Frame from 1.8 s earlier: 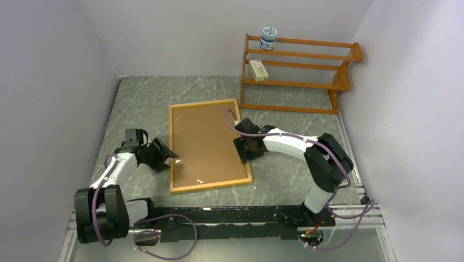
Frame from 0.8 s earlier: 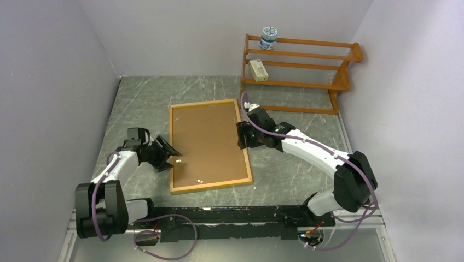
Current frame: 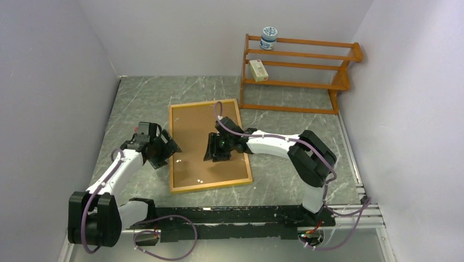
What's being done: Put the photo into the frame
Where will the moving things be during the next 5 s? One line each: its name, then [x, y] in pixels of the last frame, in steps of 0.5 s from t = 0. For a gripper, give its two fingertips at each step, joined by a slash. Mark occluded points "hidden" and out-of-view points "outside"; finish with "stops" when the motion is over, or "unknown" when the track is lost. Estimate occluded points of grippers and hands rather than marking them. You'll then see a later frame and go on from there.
robot's left gripper: [167, 163]/[181, 151] [176, 162]/[179, 160] [172, 168]/[180, 161] [176, 166]/[178, 164] [175, 165]/[177, 164] [175, 165]/[176, 164] [173, 163]/[173, 162] [172, 162]/[173, 162] [171, 165]/[176, 161] [170, 158]/[174, 155] [171, 156]/[173, 155]
robot's right gripper: [204, 159]/[212, 160] [198, 163]/[205, 164] [188, 161]/[194, 162] [185, 162]/[188, 163] [182, 163]/[185, 163] [182, 162]/[184, 163] [179, 160]/[182, 160] [178, 150]/[181, 149] [183, 155]/[186, 155] [178, 158]/[182, 158] [176, 159]/[178, 159]

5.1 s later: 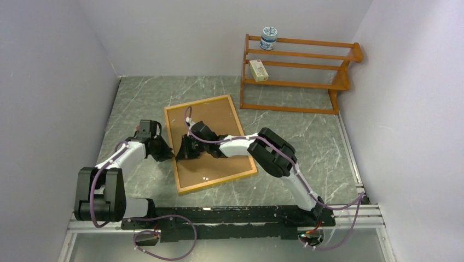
robot's left gripper: [172, 156]/[173, 155] [172, 156]/[173, 155] [170, 155]/[171, 154] [167, 156]/[174, 150] [167, 156]/[175, 150] [168, 156]/[175, 151] [169, 157]/[175, 152] [166, 155]/[177, 147] [166, 153]/[177, 144] [172, 156]/[179, 151] [178, 161]/[183, 156]
robot's right gripper: [176, 160]/[177, 160] [176, 160]/[177, 160] [204, 134]/[208, 134] [237, 120]/[250, 120] [231, 117]/[244, 117] [231, 114]/[239, 114] [234, 114]/[237, 114] [234, 115]/[239, 115] [236, 124]/[244, 123] [243, 136]/[246, 136] [249, 140]/[260, 140]

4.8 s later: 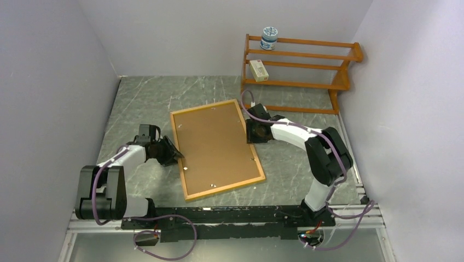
robot's left gripper: [178, 161]/[183, 156] [178, 161]/[182, 158] [178, 161]/[180, 159] [178, 160]/[179, 160] [178, 160]/[179, 160] [178, 160]/[179, 160] [178, 160]/[179, 160] [174, 162]/[179, 158] [169, 145]/[180, 136] [168, 136]/[182, 130] [171, 134]/[183, 129]
robot's right gripper: [249, 141]/[256, 141] [224, 165]/[229, 162] [211, 181]/[215, 179] [208, 187]/[211, 186] [209, 188]/[212, 187] [210, 189]/[214, 186] [209, 190]/[217, 185] [219, 179]/[230, 175] [216, 168]/[227, 165] [217, 165]/[227, 163] [220, 169]/[229, 167]

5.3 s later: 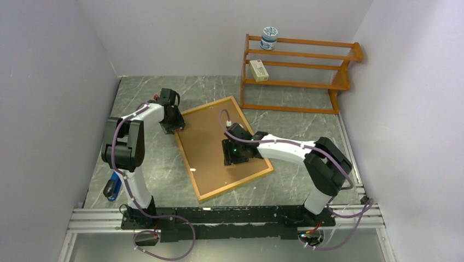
wooden picture frame: [218, 145] [218, 145] [218, 145] [218, 145] [218, 145] [218, 145] [218, 145] [218, 145] [219, 150] [221, 155] [228, 154]
robot's left gripper: [172, 133]/[182, 129] [174, 132]/[180, 129] [170, 134]/[181, 129] [172, 131]/[183, 126] [174, 130]/[176, 129] [173, 129]/[176, 128] [164, 112]/[180, 107] [179, 110]/[192, 108] [183, 118]/[193, 116] [174, 135]/[184, 131] [176, 151]/[185, 146]
robot's right gripper: [225, 163]/[234, 162] [250, 138]/[262, 140] [254, 146]/[270, 148] [251, 148]/[264, 148] [251, 148]/[263, 148] [254, 138]/[267, 140] [253, 139]/[266, 142] [262, 160]/[278, 165] [260, 174]/[275, 180] [263, 159]/[277, 165] [267, 138]/[280, 142]

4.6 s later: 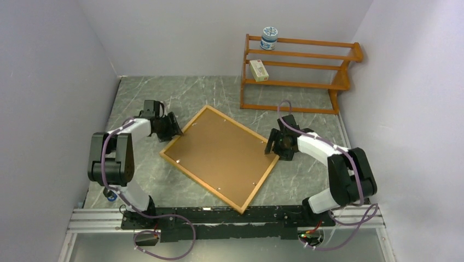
wooden picture frame: [222, 155] [230, 153] [233, 156] [236, 157] stops
robot's left gripper: [174, 139]/[184, 135] [177, 155]/[187, 150] [179, 166]/[192, 158] [181, 164]/[188, 160] stops
robot's right gripper: [265, 153]/[278, 158] [267, 136]/[281, 139] [266, 127]/[282, 133] [219, 134]/[229, 137] [197, 141]/[204, 144] [191, 138]/[198, 141] [189, 136]/[196, 140] [187, 135]/[195, 139] [197, 128]/[207, 131] [218, 124]/[229, 125] [223, 123]/[235, 120]

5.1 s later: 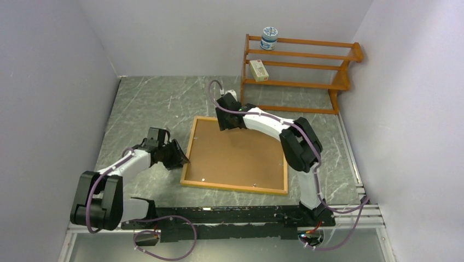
wooden picture frame: [237, 154] [237, 154] [237, 154] [237, 154] [231, 153] [226, 151] [220, 150] [216, 148] [212, 147] [209, 148] [205, 150]
robot's left gripper: [182, 165]/[189, 161] [166, 153]/[180, 145] [142, 137]/[159, 124] [144, 142]/[162, 130] [153, 165]/[168, 151] [165, 173]/[178, 158] [177, 167]/[186, 156] [178, 153]/[180, 150] [174, 149]/[177, 145] [173, 149]/[175, 145] [163, 154]/[173, 140]
robot's right gripper: [224, 126]/[237, 123] [233, 162]/[246, 152] [233, 194]/[239, 181] [236, 191]/[238, 185] [231, 187]/[232, 183] [214, 180]/[216, 176] [204, 178]/[206, 175] [194, 176]/[202, 167] [192, 176]/[203, 159] [198, 167]/[202, 159] [196, 166]/[198, 162]

